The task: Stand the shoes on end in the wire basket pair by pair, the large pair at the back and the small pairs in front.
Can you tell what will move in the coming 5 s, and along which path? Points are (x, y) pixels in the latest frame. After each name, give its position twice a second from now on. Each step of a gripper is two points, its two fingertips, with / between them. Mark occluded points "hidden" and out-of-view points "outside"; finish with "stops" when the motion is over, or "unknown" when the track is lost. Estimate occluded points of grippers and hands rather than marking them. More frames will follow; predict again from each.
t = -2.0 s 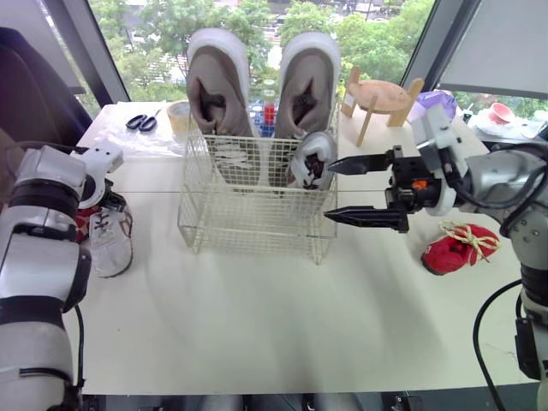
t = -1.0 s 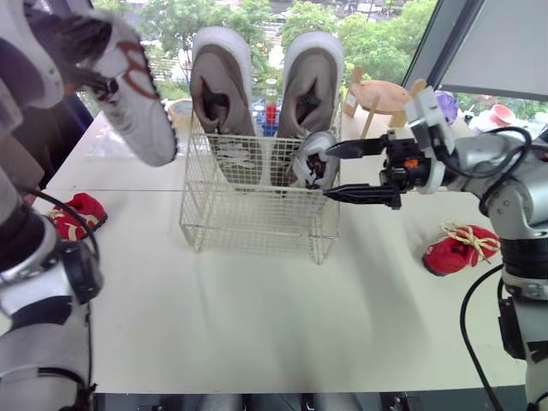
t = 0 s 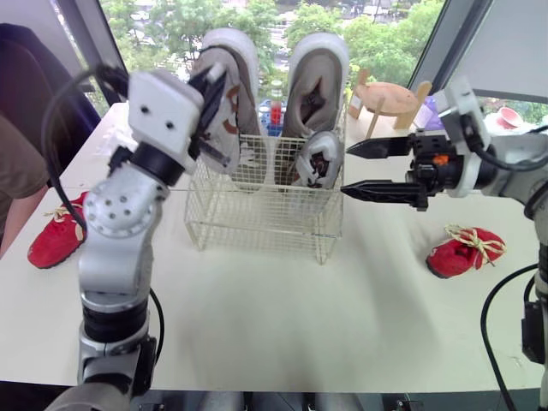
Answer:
small white sneaker: (218, 113) (227, 166) (225, 169) (228, 169) (223, 170) (222, 170) (218, 172) (218, 172) (216, 147) (213, 158) (211, 170)
small red sneaker: (461, 249) (461, 249) (461, 249) (461, 249) (461, 249) (461, 249) (456, 246) (460, 240) (485, 86) (413, 52) (343, 51)
left gripper: (227, 71)/(213, 66) (234, 147)/(218, 142) (252, 187)/(220, 169) (282, 244)/(255, 215) (292, 272)/(274, 241) (289, 278)/(274, 244) (286, 276)/(267, 242) (282, 272)/(260, 240) (265, 225)/(244, 201) (215, 134)/(200, 124) (187, 68)/(176, 66)
right gripper: (340, 189)/(345, 151) (344, 207)/(348, 169) (367, 218)/(375, 187) (423, 220)/(444, 207) (441, 229)/(485, 242) (442, 246)/(485, 257) (432, 233)/(467, 242) (444, 237)/(458, 242) (465, 104)/(479, 107) (392, 76)/(408, 69) (333, 78)/(350, 54)

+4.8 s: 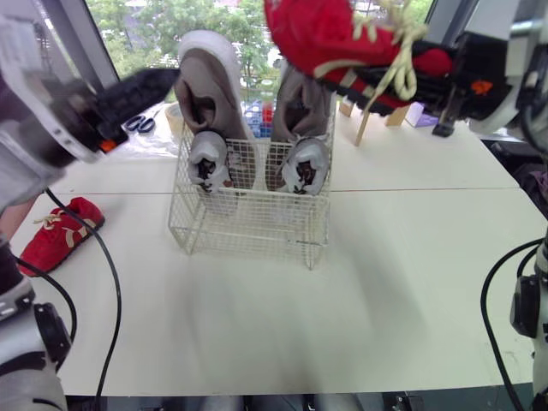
small red sneaker: (355, 50) (325, 52) (294, 55) (262, 41) (238, 13) (247, 19) (252, 26) (258, 35) (242, 66) (303, 101) (342, 138)
left gripper: (181, 73)/(170, 71) (197, 62)/(185, 60) (214, 50)/(200, 48) (211, 30)/(196, 28) (188, 7)/(173, 9) (194, 15)/(180, 20) (198, 26)/(184, 30) (204, 39)/(189, 44) (227, 121)/(203, 120) (238, 215)/(210, 205) (235, 243)/(208, 229)
right gripper: (334, 75)/(351, 62) (332, 82)/(347, 43) (331, 89)/(344, 23) (342, 63)/(338, 9) (376, 0)/(334, 1) (363, 0)/(338, 0) (355, 0)/(338, 0) (351, 0)/(338, 0) (312, 0)/(303, 2) (346, 13)/(347, 20) (360, 70)/(365, 64)

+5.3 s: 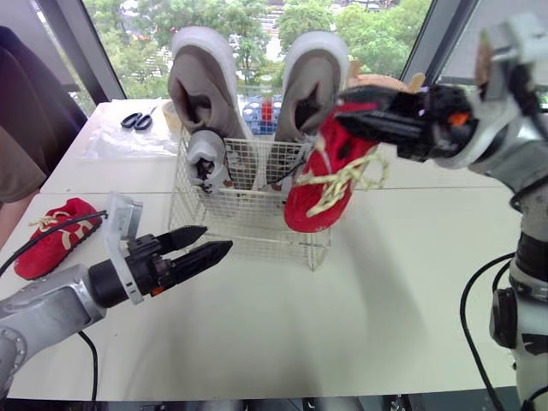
small white sneaker: (211, 170) (211, 170) (211, 170) (211, 170) (211, 170) (211, 170) (211, 170) (222, 168) (218, 168) (223, 168) (225, 170)
small red sneaker: (332, 163) (306, 210) (306, 207) (306, 207) (306, 207) (306, 207) (306, 207) (313, 207) stops
small red sneaker: (56, 240) (58, 236) (58, 236) (58, 236) (58, 236) (60, 235) (47, 226) (89, 153) (163, 145) (190, 163) (200, 170)
left gripper: (233, 242)/(207, 228) (232, 241)/(206, 227) (207, 230)/(181, 215) (87, 203)/(56, 205) (93, 213)/(56, 207) (99, 219)/(71, 208) (86, 199)/(63, 190) (106, 111)/(88, 111) (166, 99)/(150, 104) (194, 122)/(179, 128) (207, 135)/(193, 140)
right gripper: (334, 117)/(340, 96) (293, 202)/(295, 177) (309, 194)/(312, 144) (360, 207)/(332, 146) (346, 229)/(320, 169) (338, 227)/(320, 166) (335, 223)/(320, 165) (333, 208)/(319, 157) (330, 203)/(316, 158) (325, 207)/(315, 161) (321, 205)/(314, 160)

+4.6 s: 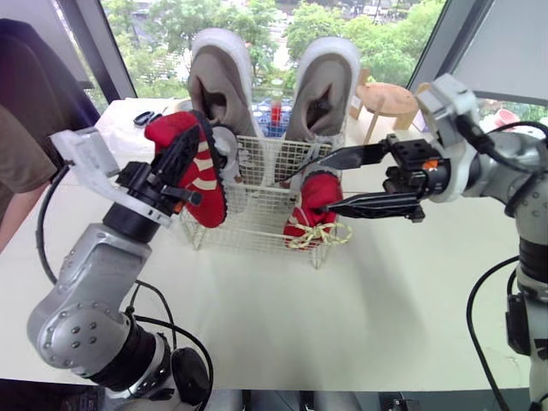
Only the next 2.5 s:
small red sneaker: (193, 166) (201, 170) (208, 177) (206, 195) (204, 203) (207, 201)
left gripper: (198, 128)/(183, 133) (209, 137)/(195, 142) (220, 149)/(206, 155) (225, 178)/(201, 185) (214, 236)/(180, 236) (195, 291)/(168, 278)
right gripper: (324, 208)/(315, 162) (320, 204)/(313, 159) (318, 201)/(312, 158) (318, 202)/(313, 158) (333, 200)/(329, 160) (355, 199)/(351, 164)

